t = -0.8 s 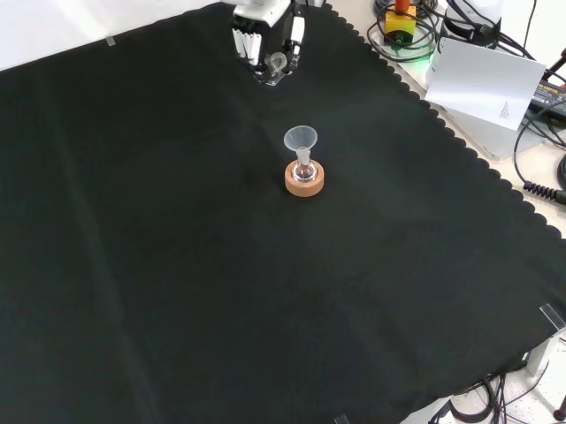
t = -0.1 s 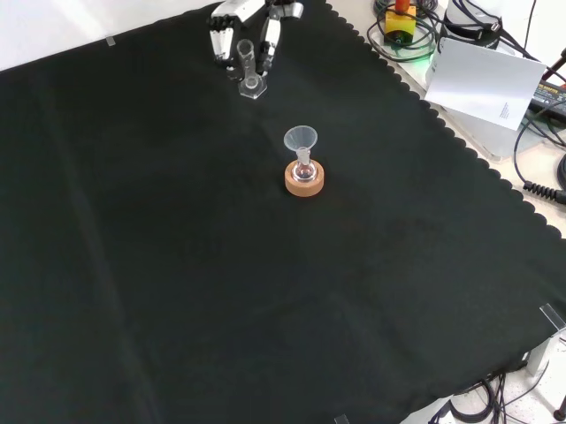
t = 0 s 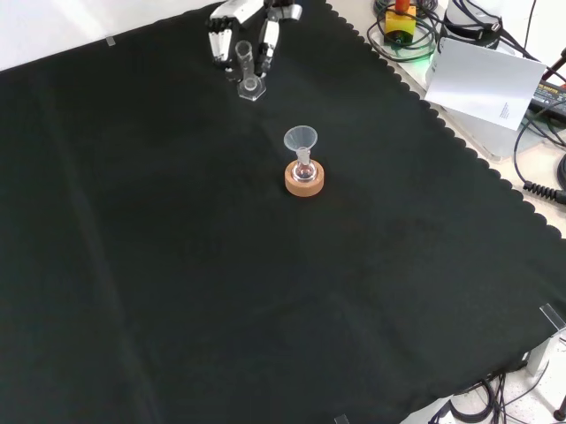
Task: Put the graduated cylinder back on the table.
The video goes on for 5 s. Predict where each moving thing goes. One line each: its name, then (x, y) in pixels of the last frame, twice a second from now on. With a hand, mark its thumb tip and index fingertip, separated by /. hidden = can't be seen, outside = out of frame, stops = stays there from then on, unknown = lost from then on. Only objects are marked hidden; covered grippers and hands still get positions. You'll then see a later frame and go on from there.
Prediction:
clear graduated cylinder: (248, 70) (228, 87) (208, 105) (198, 119) (195, 128) (193, 135) (196, 139) (200, 137) (194, 137) stops
white five-fingered robot hand: (261, 75)/(233, 77) (241, 95)/(215, 98) (221, 115)/(197, 119) (211, 130)/(187, 133) (208, 138)/(185, 142) (205, 145)/(182, 149) (210, 151)/(187, 155) (213, 151)/(189, 155) (210, 147)/(177, 152) (213, 143)/(161, 147) (211, 118)/(153, 121)

